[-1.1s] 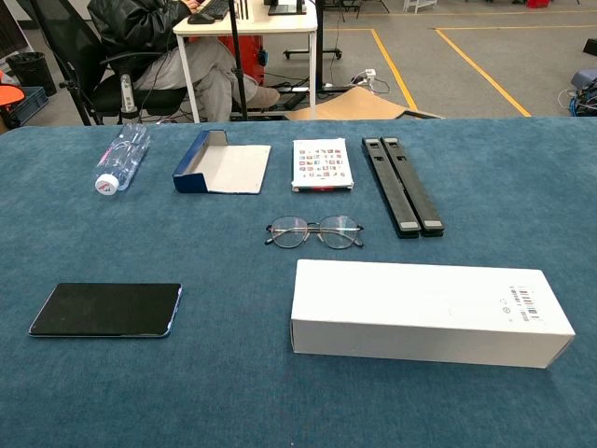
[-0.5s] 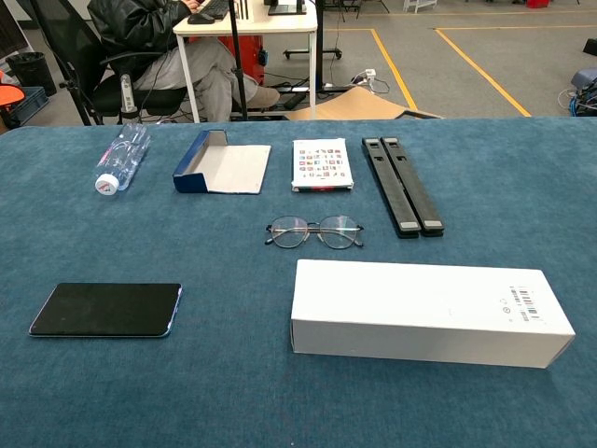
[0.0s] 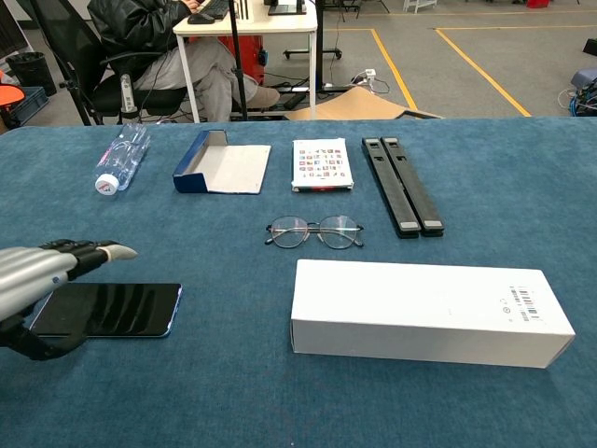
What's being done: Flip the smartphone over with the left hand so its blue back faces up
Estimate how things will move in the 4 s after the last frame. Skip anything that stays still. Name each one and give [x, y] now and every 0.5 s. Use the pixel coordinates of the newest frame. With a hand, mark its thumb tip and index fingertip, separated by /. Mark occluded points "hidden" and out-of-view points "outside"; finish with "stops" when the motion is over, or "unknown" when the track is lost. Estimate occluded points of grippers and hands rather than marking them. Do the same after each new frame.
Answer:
blue smartphone: [106, 310] [108, 308] [114, 301] [116, 301] [104, 318] [118, 305] [123, 270] [136, 257] [136, 257]
left robot hand: [85, 335]/[136, 254] [98, 340]/[146, 264] [104, 330]/[151, 271] [103, 328]/[153, 272] [79, 341]/[142, 294] [97, 313]/[154, 290] [121, 259]/[164, 239] [124, 212]/[163, 189] [77, 170]/[106, 93]

